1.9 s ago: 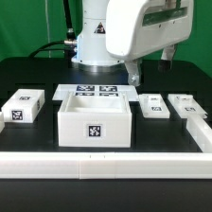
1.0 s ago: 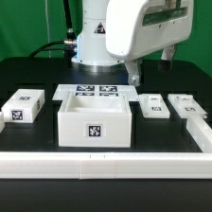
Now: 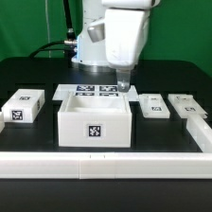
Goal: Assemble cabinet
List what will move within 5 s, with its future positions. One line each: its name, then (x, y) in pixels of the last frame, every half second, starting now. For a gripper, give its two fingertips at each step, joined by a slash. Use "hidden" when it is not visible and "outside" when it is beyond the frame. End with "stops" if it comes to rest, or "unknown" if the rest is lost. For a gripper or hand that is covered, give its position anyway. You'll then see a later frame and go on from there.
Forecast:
white cabinet body: (95, 119) (95, 119) (95, 119) (95, 119) (95, 119) (95, 119) (92, 118) (90, 118) (109, 127) (130, 130) (152, 134)
gripper: (123, 90)/(127, 76) (123, 92)/(122, 78) (115, 98)/(115, 84) (107, 100)/(109, 86) (104, 107)/(106, 92) (106, 105)/(108, 96) (107, 101)/(107, 100) (107, 101)/(107, 100) (121, 107)/(121, 107) (128, 109)/(128, 108) (158, 113)/(157, 112)

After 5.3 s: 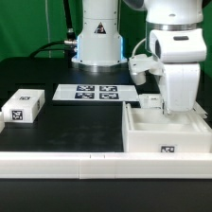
gripper: (169, 115)/(169, 114) (172, 116)/(170, 113) (175, 124)/(167, 106) (177, 116)/(168, 98) (188, 95)/(180, 82) (187, 96)/(180, 82) (192, 98)/(184, 85) (193, 109)/(185, 94) (189, 108)/(185, 99) (187, 104)/(187, 102) (187, 97)/(186, 95)

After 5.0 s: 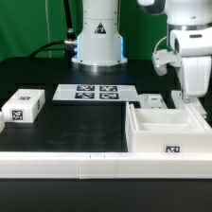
white cabinet door with handle: (188, 103) (173, 89) (168, 91) (169, 93) (170, 94) (170, 95) (170, 97) (172, 100) (176, 106) (179, 111) (182, 116)
gripper: (187, 97)/(186, 95) (167, 84)/(167, 83) (166, 87)/(166, 85) (167, 88)/(166, 87) (168, 90)/(168, 88) (168, 90)/(168, 89) (169, 94)/(169, 93) (170, 95)/(169, 94) (174, 105)/(173, 103) (176, 106)/(175, 105) (180, 113)/(179, 111)

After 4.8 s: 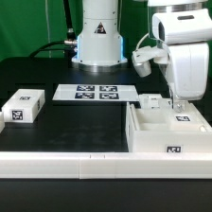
white cabinet door with handle: (181, 114) (184, 119) stops
gripper: (178, 110)/(177, 108) (180, 115)/(179, 113) (184, 123)/(176, 107) (185, 119)/(177, 101) (178, 96)/(172, 83) (178, 96)/(172, 83) (171, 94)/(166, 80) (171, 95)/(166, 81) (162, 98)/(158, 85) (158, 108)/(155, 94) (157, 104)/(156, 99)

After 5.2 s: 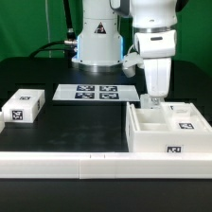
white cabinet door with handle: (154, 106) (154, 104) (152, 98) (147, 93) (143, 92) (143, 93) (145, 97) (146, 98) (146, 99) (145, 101) (143, 102)
gripper: (156, 102)/(156, 101) (156, 102)/(156, 101) (155, 92)/(155, 91) (149, 87)/(148, 86) (146, 86)/(146, 85) (145, 88)/(145, 87) (148, 91)/(148, 90) (149, 93)/(149, 92) (147, 94)/(146, 93) (147, 95)/(147, 94) (144, 96)/(144, 95)

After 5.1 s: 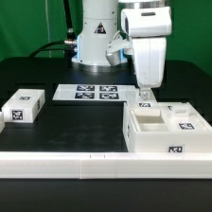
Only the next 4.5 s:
white cabinet door with handle: (143, 102) (143, 103) (146, 108) (148, 114) (150, 119) stops
gripper: (144, 97)/(144, 96) (144, 98)/(144, 96) (146, 103)/(145, 101) (149, 111)/(148, 109) (150, 114)/(150, 113) (152, 118)/(148, 110) (154, 123)/(147, 106) (150, 101)/(152, 88) (150, 93)/(162, 81) (144, 94)/(176, 85)

